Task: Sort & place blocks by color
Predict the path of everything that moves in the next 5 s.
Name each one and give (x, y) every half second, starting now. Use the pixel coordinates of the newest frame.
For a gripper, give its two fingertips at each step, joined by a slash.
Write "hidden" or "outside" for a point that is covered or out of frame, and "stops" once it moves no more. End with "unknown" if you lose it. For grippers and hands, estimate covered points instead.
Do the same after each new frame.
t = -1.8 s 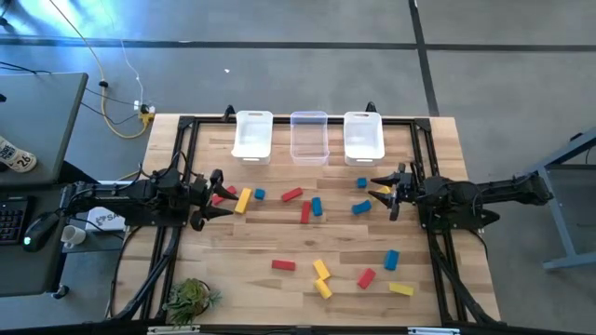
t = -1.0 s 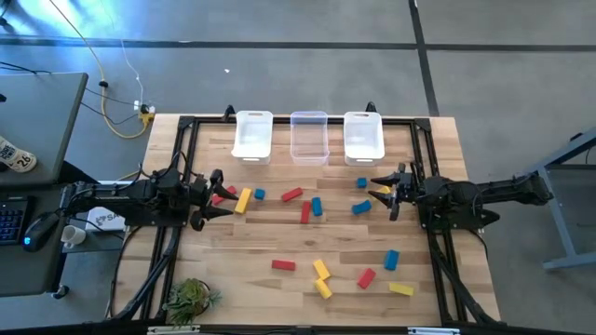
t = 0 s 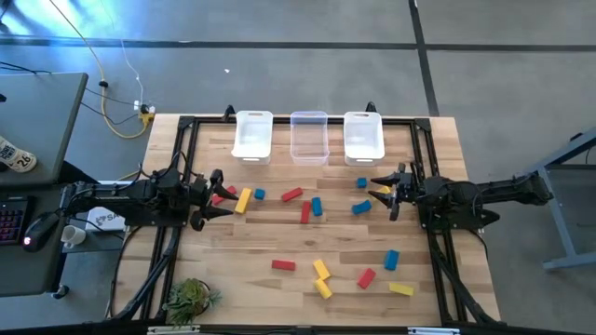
robot's left gripper: (239, 200)/(234, 213) (239, 200)/(234, 213) (239, 200)/(234, 213) (239, 200)/(234, 213) (239, 200)/(234, 213) (239, 200)/(234, 213) (239, 199)/(234, 211) (240, 194)/(236, 206) (240, 185)/(239, 197) (237, 172)/(239, 184) (234, 158)/(238, 171)

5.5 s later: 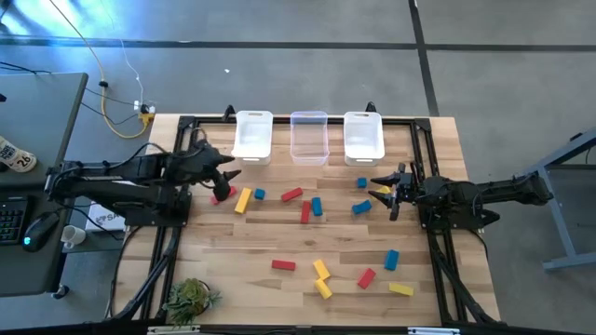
red rectangular block: (223, 195) (223, 195) (223, 195) (223, 195) (223, 195) (223, 195) (226, 194) (237, 186) (260, 158) (253, 122) (248, 115)
robot's left gripper: (235, 160)/(241, 171) (227, 173)/(234, 183) (225, 179)/(232, 188) (223, 186)/(230, 195) (221, 190)/(227, 199) (221, 192)/(226, 199) (223, 194)/(225, 198) (236, 184)/(239, 189) (260, 155)/(264, 160) (253, 121)/(257, 125) (249, 118)/(254, 121)

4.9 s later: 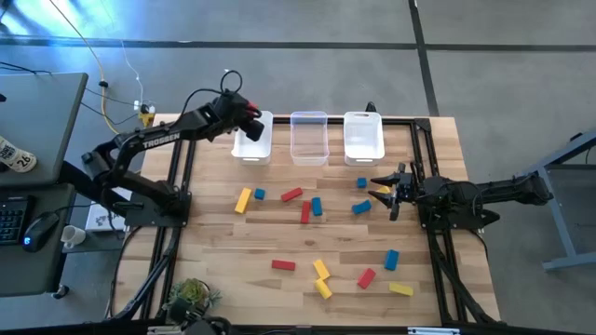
red rectangular block: (247, 113) (251, 123) (259, 139) stops
robot's left gripper: (247, 115)/(252, 119) (249, 122)/(255, 125) (248, 121)/(256, 126) (252, 121)/(259, 127) (246, 130)/(253, 137) (250, 154)/(255, 162) (253, 162)/(258, 171) stops
robot's right gripper: (367, 191)/(370, 181) (367, 191)/(370, 182) (367, 191)/(370, 181) (368, 191)/(370, 181) (369, 187)/(370, 178) (383, 178)/(381, 168) (374, 171)/(377, 160) (360, 193)/(360, 181) (357, 206)/(356, 195) (358, 214)/(356, 203) (356, 216)/(354, 206)

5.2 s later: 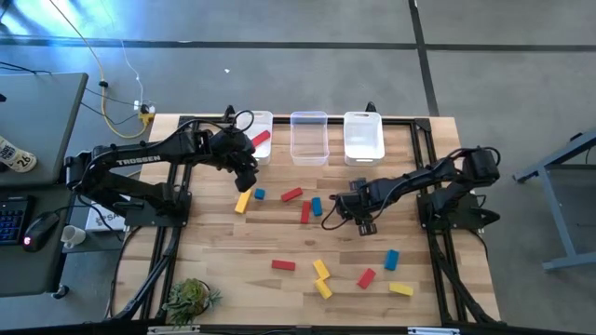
robot's left gripper: (253, 162)/(258, 171) (253, 162)/(258, 171) (253, 162)/(258, 171) (253, 162)/(258, 171) (254, 162)/(258, 170) (256, 169)/(260, 177) (251, 181)/(256, 189) (246, 186)/(253, 192) (240, 192)/(248, 197) stops
robot's right gripper: (357, 217)/(355, 207) (354, 214)/(353, 208) (325, 192)/(325, 186) (330, 145)/(332, 139) (348, 131)/(352, 126) (353, 137)/(357, 133) (354, 141)/(359, 135) (354, 139)/(361, 132) (356, 133)/(363, 125) (353, 135)/(360, 127) (352, 138)/(358, 130)

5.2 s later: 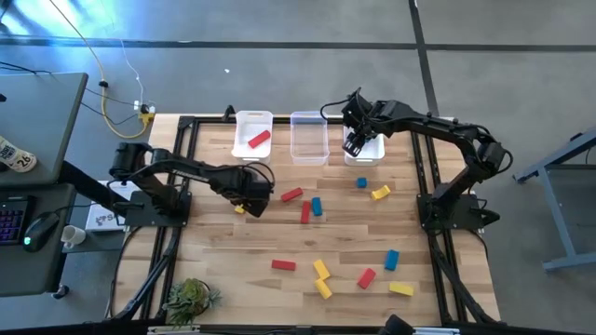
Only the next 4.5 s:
long yellow block: (243, 200) (242, 200) hidden hidden (276, 179) (285, 173) (284, 165) (286, 160) (288, 154) (290, 151)
robot's left gripper: (238, 196)/(246, 202) (236, 198)/(244, 204) (238, 197)/(242, 200) (248, 189)/(251, 193) (277, 179)/(279, 183) (282, 169)/(284, 174) (282, 160)/(284, 166) (283, 153)/(285, 159) (288, 149)/(290, 155) (288, 149)/(290, 155)
robot's right gripper: (352, 139)/(359, 130) (353, 139)/(359, 130) (352, 139)/(359, 131) (342, 158)/(348, 149) (332, 178)/(337, 168) (301, 175)/(307, 167) (295, 163)/(300, 156) (292, 157)/(298, 150) (291, 153)/(297, 146) (293, 150)/(294, 149)

